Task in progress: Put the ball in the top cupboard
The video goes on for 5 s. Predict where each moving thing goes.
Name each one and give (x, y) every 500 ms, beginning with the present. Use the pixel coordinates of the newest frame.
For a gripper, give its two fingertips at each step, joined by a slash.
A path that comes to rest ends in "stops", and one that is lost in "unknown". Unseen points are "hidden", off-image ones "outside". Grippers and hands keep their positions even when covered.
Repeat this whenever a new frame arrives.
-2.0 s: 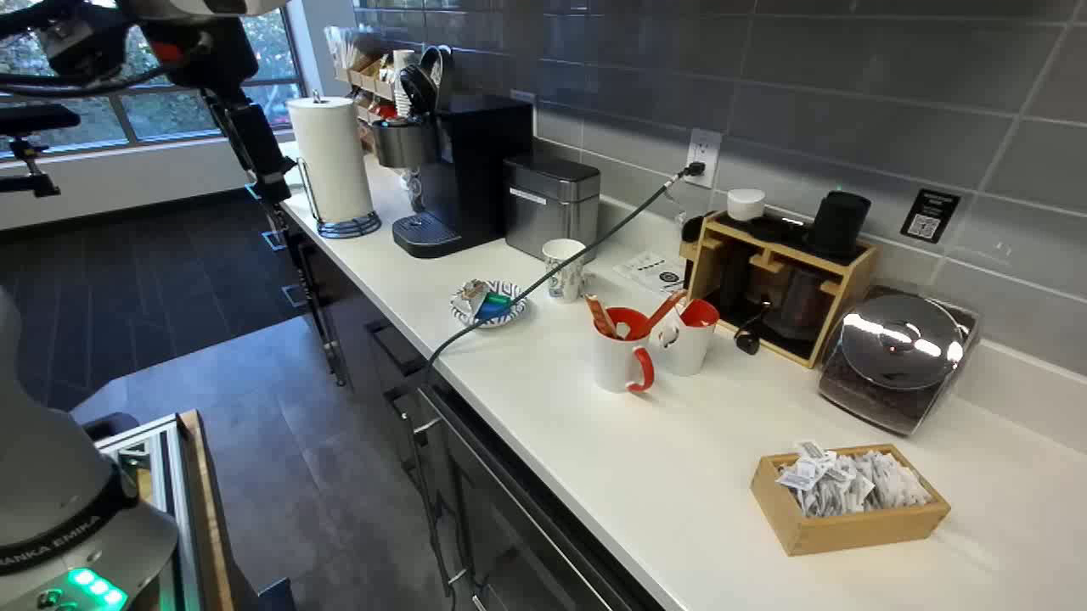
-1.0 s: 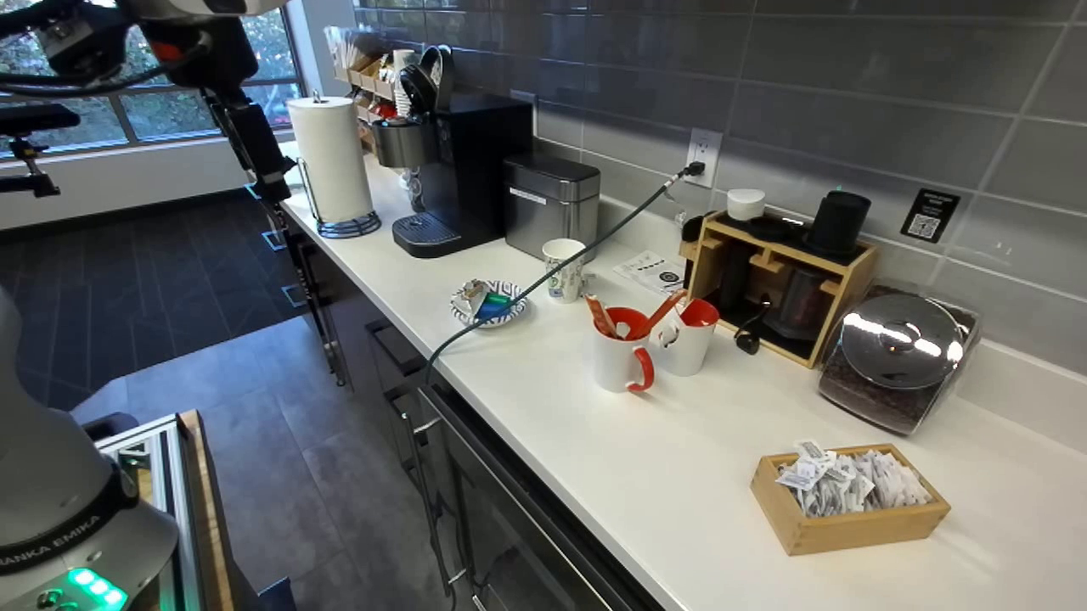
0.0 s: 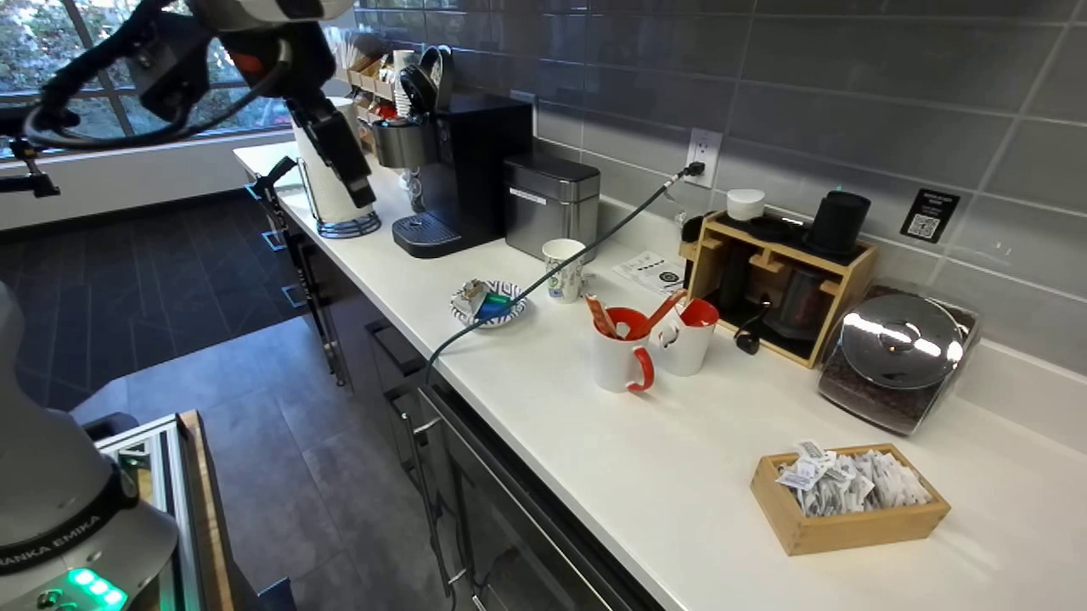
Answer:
gripper: (369, 205)/(339, 169) (435, 191)/(391, 162) (458, 175)/(410, 150) (518, 170)/(458, 154) (522, 167)/(462, 151) (521, 168)/(461, 153) (514, 174)/(454, 162) (469, 214)/(408, 205) (417, 255)/(358, 262) (406, 262)/(348, 272) (415, 253)/(365, 273)

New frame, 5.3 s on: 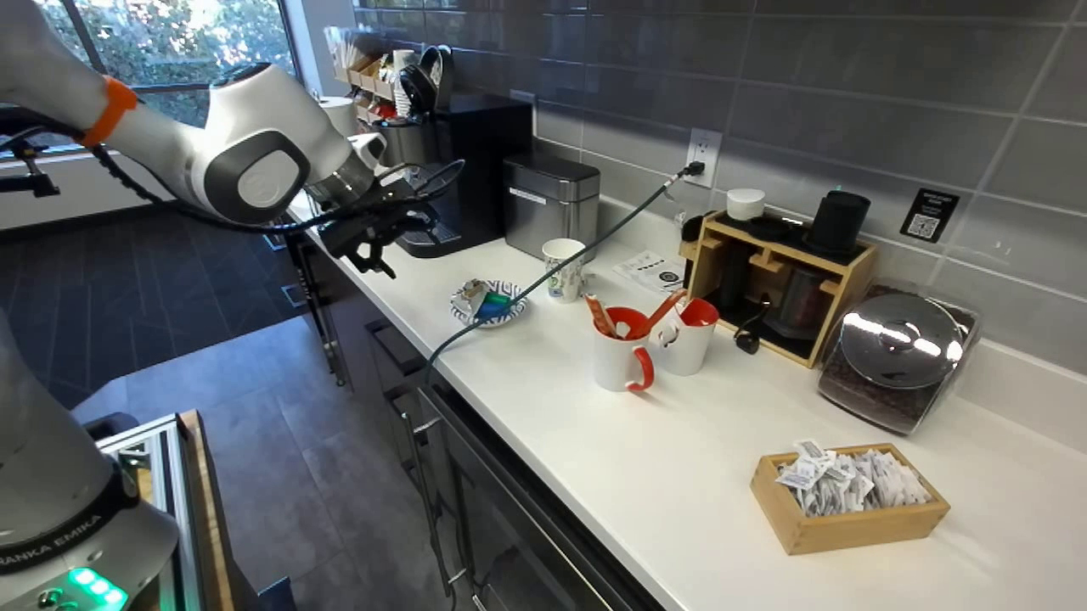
patterned paper bowl with packets: (487, 304) (487, 304) (487, 304) (487, 304) (487, 304) (487, 304) (487, 304) (477, 289) (461, 268) (444, 247) (435, 207)
gripper: (436, 246)/(395, 275) (467, 268)/(434, 305) (467, 280)/(432, 315) (454, 272)/(423, 306) (459, 285)/(435, 311) (462, 307)/(452, 318) (464, 314)/(449, 331) (456, 313)/(450, 322) (451, 306)/(450, 307) (420, 265)/(420, 267) (412, 216)/(411, 217)

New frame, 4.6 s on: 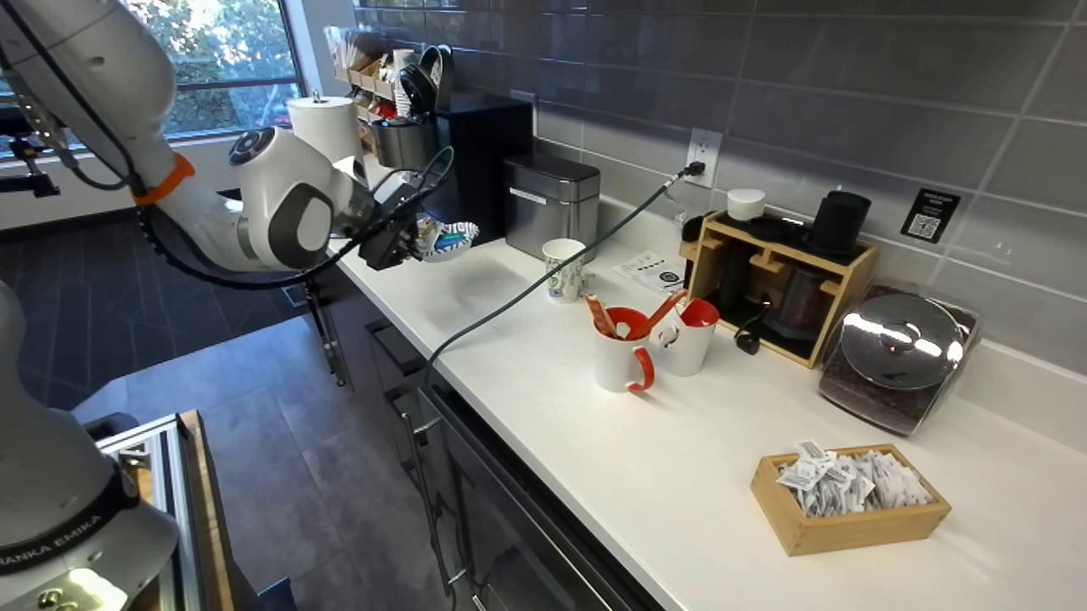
patterned paper bowl with packets: (442, 241) (434, 199) (433, 171) (426, 67) hidden hidden hidden hidden hidden hidden hidden
gripper: (418, 257)/(418, 258) (408, 205)/(407, 207) (408, 181)/(407, 182) (406, 84)/(405, 85) outside outside outside outside outside outside outside

